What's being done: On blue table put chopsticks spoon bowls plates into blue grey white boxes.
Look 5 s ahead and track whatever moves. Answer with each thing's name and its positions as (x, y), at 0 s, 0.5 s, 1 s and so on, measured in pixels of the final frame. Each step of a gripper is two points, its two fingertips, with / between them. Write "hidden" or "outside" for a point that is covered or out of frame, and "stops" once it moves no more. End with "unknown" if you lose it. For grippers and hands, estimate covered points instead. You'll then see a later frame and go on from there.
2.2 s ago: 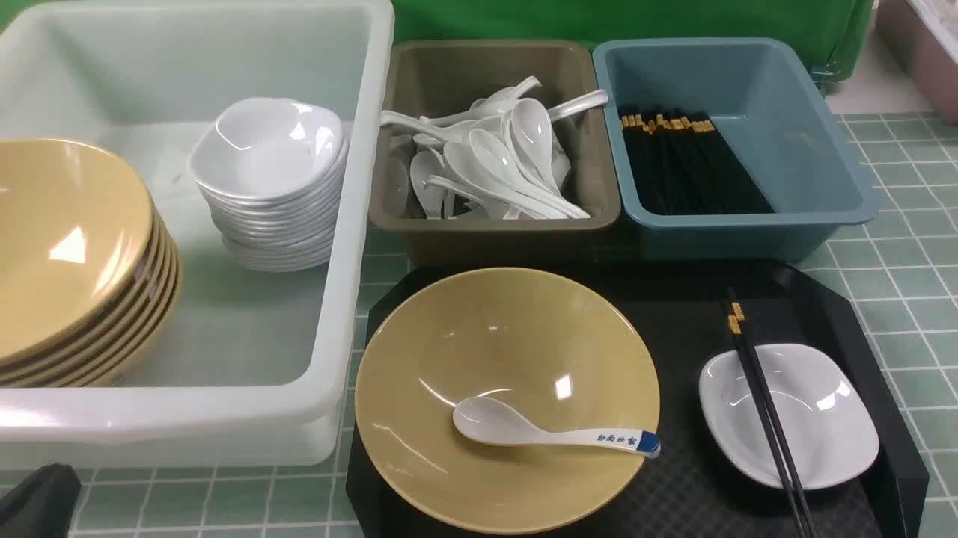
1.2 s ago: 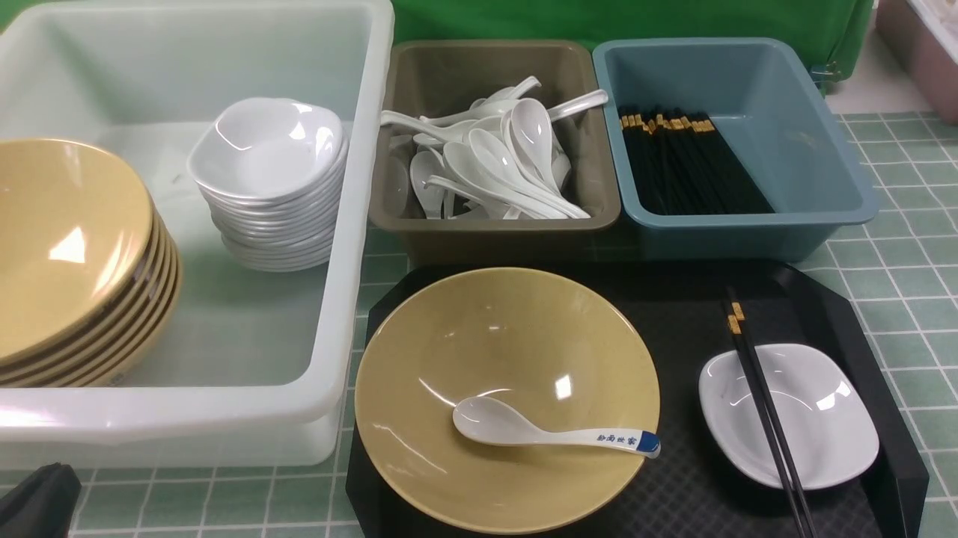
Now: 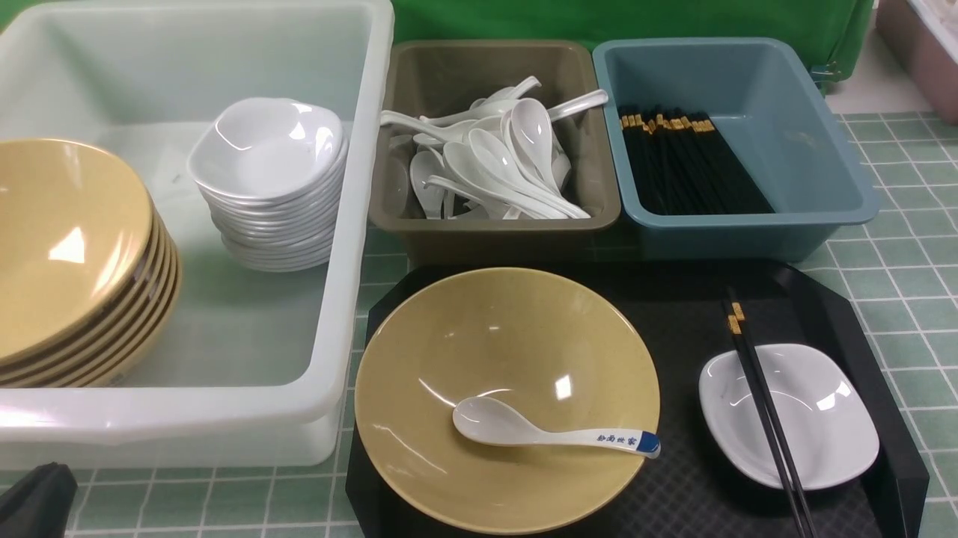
black chopsticks with gold bands: (771, 415) (771, 415) (771, 415) (771, 415) (771, 415) (771, 416) (772, 419) (772, 399) (764, 293) (739, 205) (714, 117)
robot's left gripper: (58, 485)/(58, 485) (98, 469)/(98, 469) (118, 456)/(118, 456) (75, 363)/(75, 363) (184, 357)/(185, 357) (423, 436)/(423, 436) (431, 429)/(431, 429) (420, 430)/(420, 430) (482, 331)/(482, 331) (464, 73)/(465, 73) (436, 142)/(436, 142)
robot's right gripper: outside outside outside outside (933, 354)/(938, 352) (797, 396)/(813, 386) (737, 417)/(783, 396) (747, 416)/(763, 410) (727, 236)/(745, 229) (712, 27)/(730, 25) (697, 122)/(717, 122)

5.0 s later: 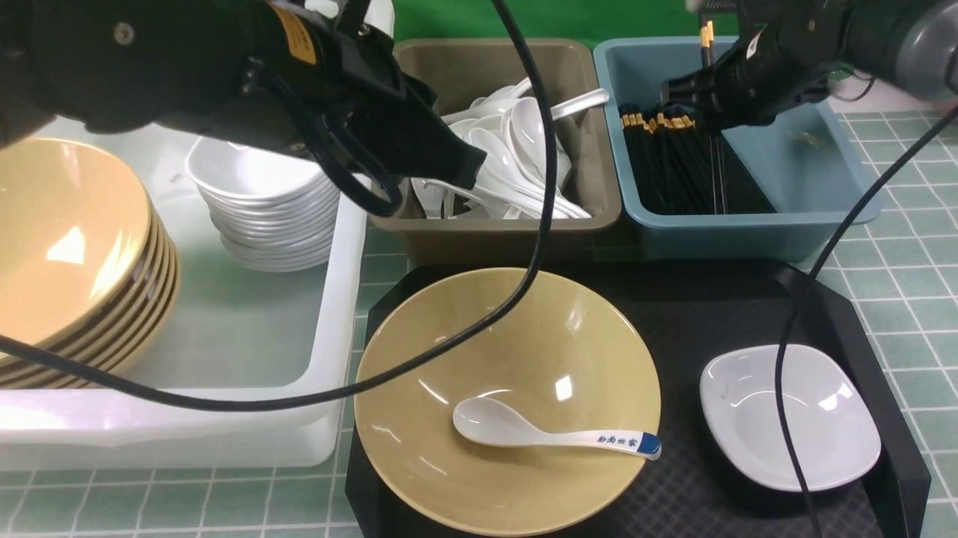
black chopsticks with gold bands: (714, 117) (707, 164) (707, 164) hidden hidden hidden (707, 164) stops
white spoon with blue tip: (551, 429) (551, 429) (551, 429) (551, 429) (545, 409) (527, 314) (511, 124) (520, 124) (521, 171) stops
robot's left gripper: (436, 142)/(436, 142) (311, 193)/(311, 193) (215, 399)/(215, 399) (238, 368)/(238, 368) (239, 362)/(239, 362) (278, 330)/(279, 330) (380, 273)/(380, 273) (368, 314)/(369, 314) (392, 226)/(392, 226) (447, 253)/(448, 254) (431, 258)/(463, 286)
robot's right gripper: (697, 122)/(717, 122) (691, 82)/(733, 67) (516, 268)/(543, 230) (561, 456)/(579, 403) (583, 463)/(593, 416) (557, 348)/(561, 333) (532, 105)/(544, 95) (512, 124)/(548, 105) (632, 42)/(687, 5) (779, 213)/(798, 195) (815, 301)/(834, 282)

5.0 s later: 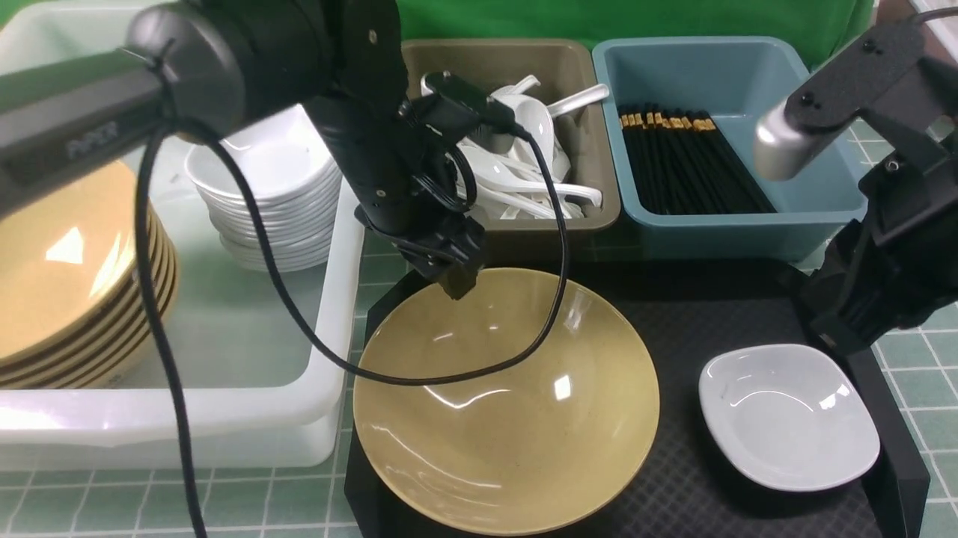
large yellow bowl: (507, 399) (507, 399) (525, 378) (379, 301) (147, 199) (40, 192) (24, 224) (18, 236) stops
small white dish: (789, 415) (789, 415) (789, 415) (789, 415) (789, 415) (789, 415) (789, 415) (789, 415) (789, 415) (789, 415) (765, 412)
robot's left gripper: (431, 258)/(463, 286) (455, 295)/(483, 320) (458, 298)/(459, 298) (357, 148)/(358, 148) outside outside outside (50, 99)/(146, 101) (562, 283)/(629, 312) (698, 360)/(761, 392) (738, 395)/(747, 399)
robot's right gripper: (815, 301)/(834, 282) (798, 278)/(817, 260) (766, 239)/(783, 220) (645, 104)/(648, 99) (313, 196)/(316, 189) (327, 212)/(329, 205) (347, 215)/(348, 207) (534, 166)/(537, 159) (894, 302)/(900, 295) outside outside

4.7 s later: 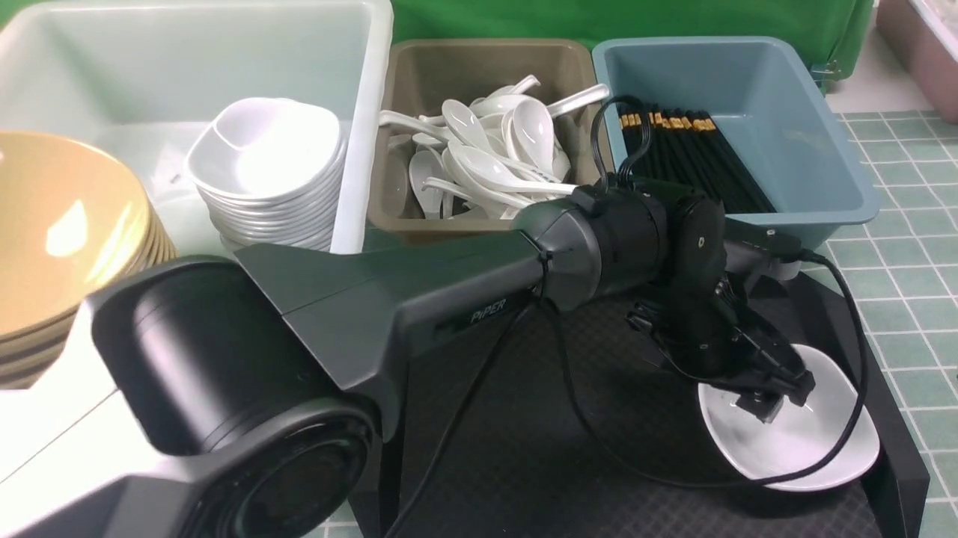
small white dish: (789, 415) (750, 409) (465, 100) (337, 109) (262, 122) (263, 138) (262, 146) stops
robot's left gripper: (717, 382)/(775, 410) (722, 360)/(723, 361) (396, 56)/(396, 56) (155, 75)/(156, 75) (209, 114)/(212, 113) (161, 102)/(223, 106) (57, 43)/(80, 44) (9, 285)/(9, 285) outside (43, 447)/(43, 447) (54, 464)/(55, 464)
robot's right gripper: outside outside (707, 239)/(712, 230) (432, 285)/(436, 274) (475, 277)/(479, 267) (484, 275)/(488, 264) (583, 242)/(588, 230) (695, 384)/(701, 370) (824, 329)/(833, 310) (853, 314)/(862, 294) (848, 332)/(852, 325)

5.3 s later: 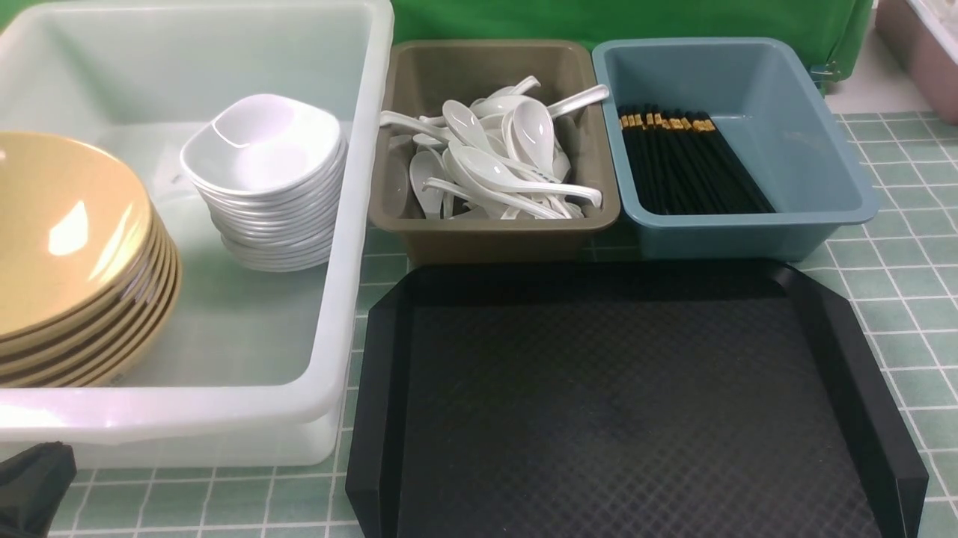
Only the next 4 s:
robot's left gripper: (55, 464)/(55, 464) (55, 465)/(55, 465) (55, 465)/(55, 465) (55, 466)/(56, 466) (55, 462)/(55, 462) (7, 423)/(7, 423) (62, 486)/(63, 486) (38, 487)/(39, 487) (38, 487)/(39, 487)

